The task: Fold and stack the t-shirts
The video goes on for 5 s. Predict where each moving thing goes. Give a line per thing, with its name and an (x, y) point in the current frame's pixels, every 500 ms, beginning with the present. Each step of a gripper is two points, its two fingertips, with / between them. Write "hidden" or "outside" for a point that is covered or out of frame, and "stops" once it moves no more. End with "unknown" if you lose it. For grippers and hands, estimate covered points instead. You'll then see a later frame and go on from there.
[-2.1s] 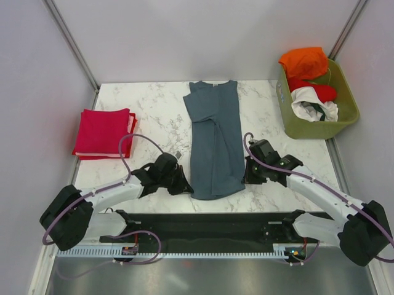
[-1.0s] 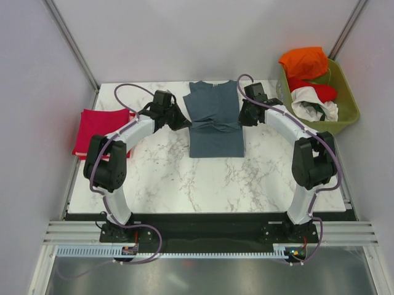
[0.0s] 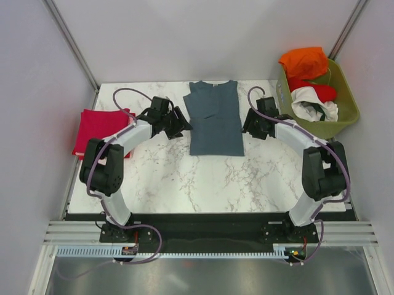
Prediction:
blue-grey t-shirt: (215, 119) (215, 119) (215, 119) (215, 119) (214, 123) (213, 130) (212, 128) (212, 122) stops
robot's left gripper: (183, 135)/(192, 129) (187, 151)/(194, 147) (190, 155)/(195, 153) (192, 156)/(193, 155) (189, 154)/(189, 154) (184, 150)/(184, 150) (182, 126)/(182, 126) (188, 100)/(188, 99) (183, 112)/(193, 106) (163, 117)/(173, 114) (144, 132)/(150, 132)
robot's right gripper: (242, 131)/(253, 136) (241, 149)/(248, 152) (242, 153)/(242, 153) (242, 153)/(242, 153) (244, 151)/(244, 151) (247, 142)/(247, 142) (242, 120)/(242, 120) (242, 102)/(242, 102) (242, 112)/(250, 116) (242, 117)/(248, 120) (242, 112)/(248, 114)

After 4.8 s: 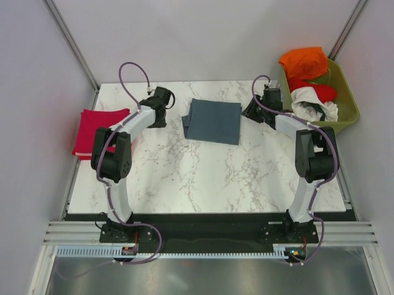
stack of folded red t-shirts: (105, 134) (105, 134) (103, 134) (105, 134) (105, 134) (104, 134) (104, 134) (121, 134) (132, 133) stops
robot's left gripper: (151, 127)/(157, 127) (135, 137)/(141, 138) (129, 140)/(129, 140) (159, 135)/(159, 135) (155, 126)/(163, 127) (131, 139)/(138, 141) (126, 142)/(126, 142) (149, 139)/(149, 139) (161, 133)/(168, 134) (177, 113)/(193, 111) (183, 115)/(196, 112)
robot's right gripper: (243, 114)/(248, 116) (242, 112)/(246, 114) (241, 112)/(245, 114) (242, 114)/(250, 118) (241, 114)/(249, 118) (241, 113)/(248, 118) (240, 114)/(247, 119) (240, 116)/(247, 120) (239, 115)/(248, 121) (235, 111)/(244, 117) (234, 107)/(243, 113)

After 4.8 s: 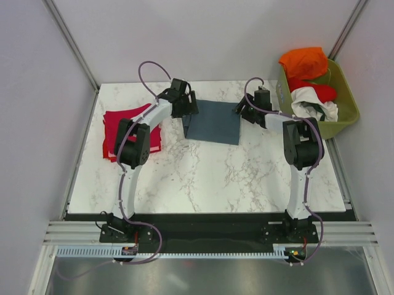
blue-grey t-shirt: (213, 122) (213, 121) (213, 121) (212, 123) (208, 115) (181, 113) (141, 125) (126, 133) (127, 131) (127, 127) (127, 125)
robot's left gripper: (183, 116)/(197, 113) (184, 111)/(196, 107) (191, 108)/(199, 104) (195, 107)/(195, 107) (189, 100)/(189, 100) (155, 94)/(155, 94) (101, 115)/(101, 115) (93, 124)/(93, 124) (95, 118)/(95, 118) (97, 110)/(97, 110) (98, 108)/(98, 108)
robot's right gripper: (234, 110)/(243, 116) (234, 106)/(241, 111) (233, 105)/(239, 109) (234, 106)/(234, 106) (229, 94)/(229, 94) (209, 89)/(209, 89) (157, 108)/(157, 108) (147, 110)/(147, 110) (146, 107)/(146, 107) (148, 100)/(148, 100) (148, 100)/(148, 100)

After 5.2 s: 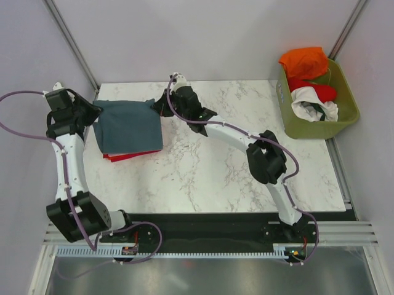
robot's left gripper: (101, 109)/(101, 109) (100, 110)/(100, 110) (99, 109)/(99, 109) (98, 107)/(98, 107) (101, 106)/(101, 106) (103, 109)/(111, 97) (104, 106)/(113, 96) (124, 124)/(128, 114) (122, 120)/(124, 109) (122, 112)/(124, 102) (110, 119)/(113, 106)
robot's right gripper: (153, 106)/(153, 106) (151, 97)/(151, 97) (146, 97)/(146, 97) (147, 99)/(147, 99) (151, 98)/(151, 98) (152, 95)/(163, 97) (172, 101)/(180, 101) (196, 124)/(200, 123) (200, 127)/(204, 127) (201, 129)/(205, 128) (205, 128)/(208, 128)

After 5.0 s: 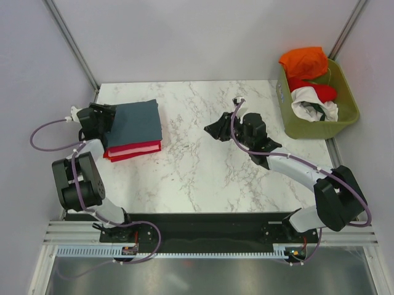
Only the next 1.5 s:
robot's left gripper: (111, 118)/(115, 106) (98, 117)/(103, 105) (158, 118)/(169, 113) (190, 145)/(204, 146)
robot's right gripper: (205, 128)/(208, 128) (209, 126)/(213, 126) (235, 140)/(242, 140) (245, 160)/(260, 162)

